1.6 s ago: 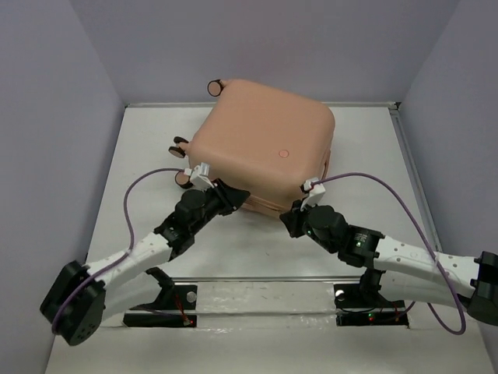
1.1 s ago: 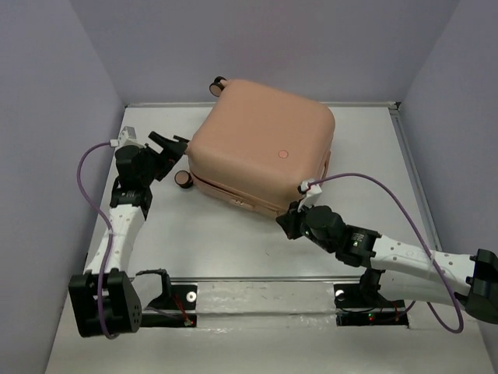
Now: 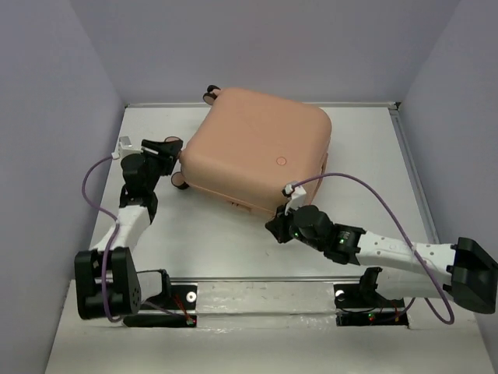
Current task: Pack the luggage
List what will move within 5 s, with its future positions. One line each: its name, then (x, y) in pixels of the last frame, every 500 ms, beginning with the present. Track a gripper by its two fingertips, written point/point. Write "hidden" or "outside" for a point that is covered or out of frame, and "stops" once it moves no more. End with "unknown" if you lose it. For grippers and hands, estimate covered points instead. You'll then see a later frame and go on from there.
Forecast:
pink hard-shell suitcase: (254, 151) (255, 160) (254, 164) (248, 158) (245, 155) (244, 154) (244, 153) (247, 153) (247, 153) (262, 151) (268, 152)
robot's left gripper: (178, 152)/(181, 141) (184, 192)/(188, 184) (186, 195)/(190, 188) (198, 198)/(206, 194) (199, 197)/(208, 193) (200, 198)/(209, 194) (201, 199)/(210, 195) (211, 198)/(218, 195) (207, 200)/(215, 196) (253, 212)/(263, 211) (258, 180)/(279, 181)
robot's right gripper: (265, 224)/(265, 224) (204, 224)/(204, 224) (298, 210)/(306, 209) (294, 186)/(304, 185) (313, 191)/(322, 191) (308, 183)/(314, 181) (308, 180)/(308, 180) (259, 215)/(259, 215) (213, 222)/(213, 222) (247, 228)/(247, 228) (272, 226)/(272, 226)

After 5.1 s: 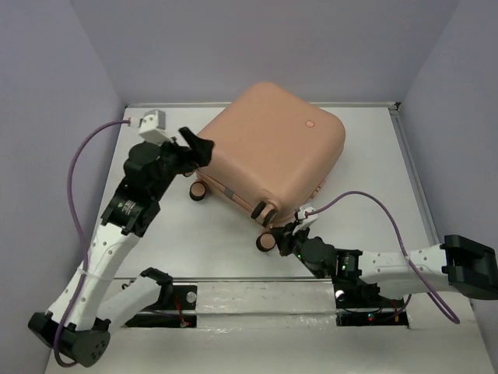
pink hard-shell suitcase: (268, 153) (268, 155) (268, 155) (271, 154) (275, 152) (279, 151) (280, 149) (265, 145) (262, 140) (266, 138) (266, 138)
robot's left gripper: (192, 148)/(215, 143) (164, 172)/(189, 168) (176, 166)/(198, 166) (183, 167)/(202, 167) (250, 204)/(250, 204) (246, 203)/(261, 212) (272, 216)/(286, 224) (297, 201)/(311, 204) (309, 191)/(324, 192) (243, 161)/(266, 168) (199, 182)/(224, 183)
robot's right gripper: (268, 230)/(268, 230) (265, 233)/(265, 233) (263, 233)/(263, 233) (266, 229)/(266, 229) (270, 224)/(270, 224) (274, 237)/(293, 231) (343, 189)/(352, 194) (315, 137)/(331, 142) (311, 135)/(329, 138) (322, 194)/(325, 194) (313, 206)/(323, 206)

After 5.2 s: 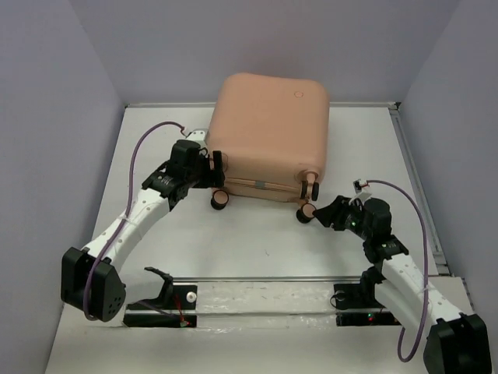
pink hard-shell suitcase: (266, 138) (266, 138) (265, 138) (265, 137) (264, 136) (272, 139) (287, 146) (285, 153) (285, 156) (281, 155) (280, 153)
robot's left gripper: (201, 176)/(223, 177) (210, 174)/(223, 174) (211, 174)/(223, 174) (212, 175)/(224, 174) (214, 175)/(226, 174) (225, 175)/(236, 172) (244, 186)/(254, 181) (244, 194)/(250, 188) (254, 200)/(260, 194) (248, 196)/(255, 190) (242, 198)/(249, 192)
robot's right gripper: (312, 211)/(319, 212) (305, 200)/(314, 199) (301, 195)/(308, 193) (301, 193)/(307, 192) (300, 191)/(300, 191) (277, 193)/(277, 193) (226, 199)/(226, 199) (212, 220)/(225, 214) (237, 221)/(256, 211) (227, 211)/(248, 199) (224, 214)/(246, 199)

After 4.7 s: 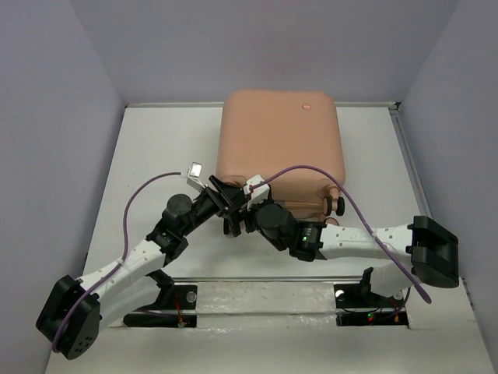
pink hard-shell suitcase: (280, 155) (280, 152) (281, 149) (281, 146) (281, 145) (282, 144) (282, 145) (283, 145) (285, 144) (288, 145) (292, 152)
robot's left gripper: (246, 196)/(253, 190) (240, 201)/(246, 196) (236, 199)/(242, 195) (227, 195)/(230, 193) (228, 192)/(230, 191) (228, 193)/(230, 192) (213, 199)/(218, 197) (220, 206)/(229, 204) (232, 193)/(238, 193) (238, 193)/(238, 193) (229, 195)/(229, 195)
robot's right gripper: (227, 210)/(249, 196) (229, 213)/(250, 201) (238, 212)/(258, 204) (239, 210)/(258, 200) (225, 195)/(245, 191) (228, 184)/(238, 184) (229, 183)/(241, 182) (232, 185)/(244, 183) (231, 186)/(243, 184) (236, 187)/(248, 185) (257, 207)/(268, 203)

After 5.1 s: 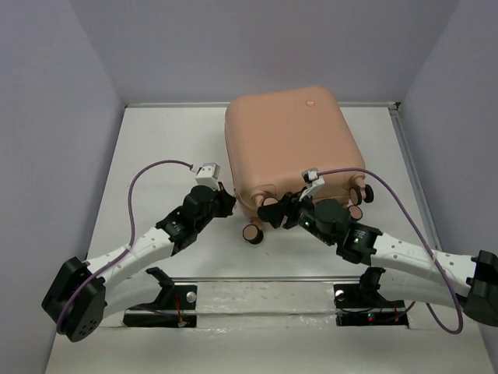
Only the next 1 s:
robot's left gripper: (231, 195)/(231, 195) (236, 189)/(236, 189) (165, 159)/(185, 147)
robot's right gripper: (260, 209)/(270, 205) (264, 207)/(275, 203) (239, 215)/(259, 202)

